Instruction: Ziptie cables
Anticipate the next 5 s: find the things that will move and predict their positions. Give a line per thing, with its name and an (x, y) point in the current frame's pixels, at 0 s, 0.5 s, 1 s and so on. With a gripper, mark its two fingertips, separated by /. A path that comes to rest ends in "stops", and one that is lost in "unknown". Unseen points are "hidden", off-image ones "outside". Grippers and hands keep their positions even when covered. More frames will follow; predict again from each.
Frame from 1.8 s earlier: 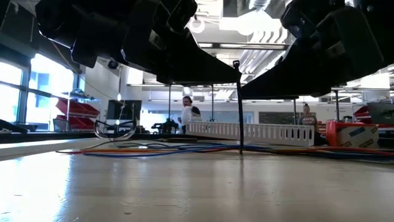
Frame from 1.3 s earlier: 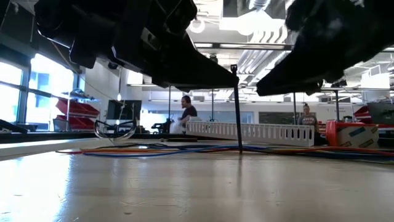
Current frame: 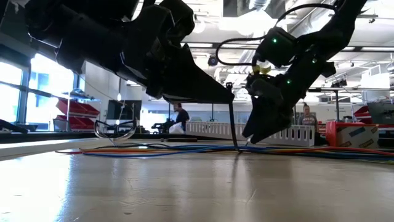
black zip tie: (234, 133) (244, 132) (253, 129) (260, 125) (271, 129) (277, 131) (276, 130) (282, 146) (283, 157) (278, 157) (311, 159)
robot's left gripper: (234, 102)/(234, 102) (234, 102)/(234, 102) (239, 83)/(239, 83) (247, 77)/(247, 77) (264, 79)/(264, 79) (276, 82)/(276, 82) (275, 83)/(277, 82) (272, 88)/(280, 81) (283, 108)/(289, 104) (234, 129)/(239, 128) (231, 129)/(236, 128)
robot's right gripper: (241, 136)/(248, 142) (231, 148)/(234, 149) (229, 138)/(229, 138) (228, 133)/(228, 133) (228, 132)/(228, 132) (227, 131)/(227, 131) (227, 131)/(227, 131) (226, 130)/(226, 130) (228, 133)/(228, 133) (238, 134)/(238, 134) (245, 135)/(246, 134)

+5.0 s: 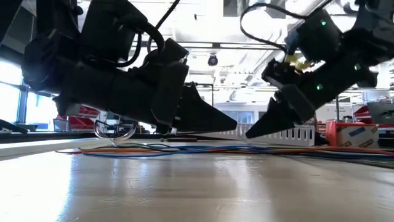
black zip tie: (311, 159) (321, 159) (323, 160) (295, 156) (287, 140) (284, 124) (284, 122) (298, 128) (302, 128) stops
robot's left gripper: (231, 129)/(236, 128) (232, 126)/(237, 124) (233, 124)/(238, 121) (240, 116)/(245, 113) (251, 107)/(256, 105) (276, 118)/(284, 118) (293, 109)/(296, 109) (313, 141)/(313, 141) (309, 141)/(309, 141) (314, 138)/(314, 138) (315, 141)/(315, 141)
robot's right gripper: (245, 135)/(246, 134) (382, 139)/(314, 130) (383, 192)/(337, 174) (325, 200)/(324, 200) (274, 124)/(274, 124) (269, 87)/(269, 87) (275, 80)/(275, 80) (286, 107)/(280, 106) (295, 45)/(288, 51) (280, 82)/(280, 82) (293, 91)/(293, 91)

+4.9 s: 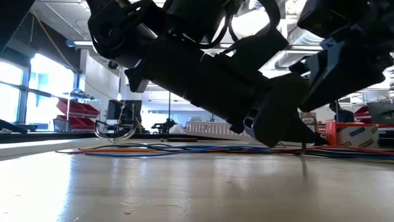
black zip tie: (303, 128) (302, 129) (301, 138) (296, 148) (293, 148) (288, 145) (283, 144) (283, 145) (284, 141) (288, 131) (292, 126)
robot's left gripper: (314, 140)/(314, 140) (316, 140)/(316, 140) (314, 142)/(314, 142) (306, 155)/(306, 155) (305, 155)/(305, 155) (295, 140)/(295, 140) (296, 140)/(296, 140) (296, 143)/(296, 143) (296, 141)/(296, 141) (305, 116)/(305, 116) (307, 109)/(307, 109)
robot's right gripper: (301, 108)/(301, 108) (281, 76)/(281, 76) (308, 111)/(308, 111) (316, 111)/(316, 111) (274, 121)/(274, 124) (253, 122)/(255, 127) (238, 141)/(243, 143) (238, 148)/(239, 151) (240, 152)/(240, 152) (267, 139)/(267, 139) (283, 118)/(283, 118)

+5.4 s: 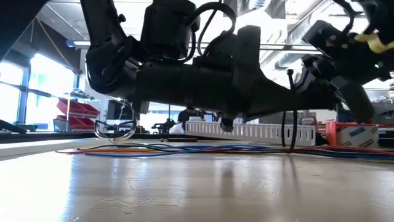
black zip tie: (292, 125) (296, 126) (292, 127) (291, 124) (290, 122) (290, 122) (290, 121) (290, 119) (290, 117) stops
robot's left gripper: (304, 102)/(304, 102) (307, 99)/(307, 99) (298, 104)/(298, 104) (298, 106)/(298, 106) (298, 106)/(298, 106) (298, 106)/(298, 106) (298, 109)/(298, 109) (301, 108)/(301, 108) (299, 107)/(299, 107) (297, 110)/(297, 110) (296, 112)/(296, 112)
robot's right gripper: (272, 109)/(272, 109) (264, 127)/(264, 127) (262, 123)/(262, 123) (256, 117)/(256, 117) (257, 111)/(257, 111) (258, 110)/(258, 110) (259, 111)/(259, 111) (257, 104)/(257, 104) (258, 103)/(258, 103) (259, 93)/(259, 93) (262, 88)/(262, 87)

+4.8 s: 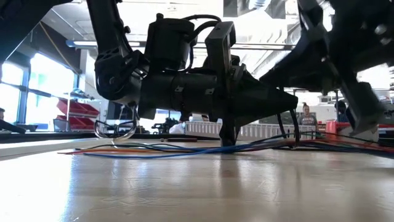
black zip tie: (290, 113) (294, 117) (296, 128) (310, 138) (319, 142) (321, 142) (324, 143) (325, 142) (324, 139) (323, 137) (308, 149)
robot's left gripper: (297, 112)/(297, 112) (298, 113)/(298, 113) (302, 122)/(302, 122) (306, 122)/(306, 122) (353, 134)/(353, 134) (338, 145)/(338, 145) (337, 146)/(337, 146) (341, 147)/(342, 147) (326, 162)/(338, 164) (318, 157)/(325, 160) (312, 154)/(312, 154)
robot's right gripper: (260, 81)/(260, 81) (268, 105)/(267, 101) (307, 108)/(291, 95) (331, 90)/(321, 94) outside/(373, 120) (355, 127)/(353, 135) (326, 119)/(329, 126) (334, 125)/(334, 125) (342, 133)/(342, 133) (354, 131)/(354, 131) outside

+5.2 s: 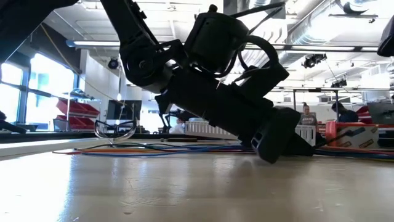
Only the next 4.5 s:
black zip tie: (305, 150) (283, 137) (262, 124) (253, 118) (254, 119) (273, 120) (335, 123) (340, 127) (339, 131) (339, 133)
robot's left gripper: (312, 153)/(312, 153) (325, 123)/(325, 123) (266, 101)/(266, 101) (267, 99)/(267, 99) (267, 100)/(267, 100) (292, 91)/(292, 91) (352, 97)/(352, 97) (347, 112)/(347, 112) (345, 131)/(345, 131) (345, 134)/(345, 134)
robot's right gripper: outside (375, 127)/(369, 130) (324, 99)/(317, 101) (249, 113)/(249, 114) (233, 149)/(233, 149) (266, 159)/(266, 159) (300, 140)/(300, 140) (290, 110)/(290, 110) (332, 66)/(324, 73) (379, 83)/(359, 91)

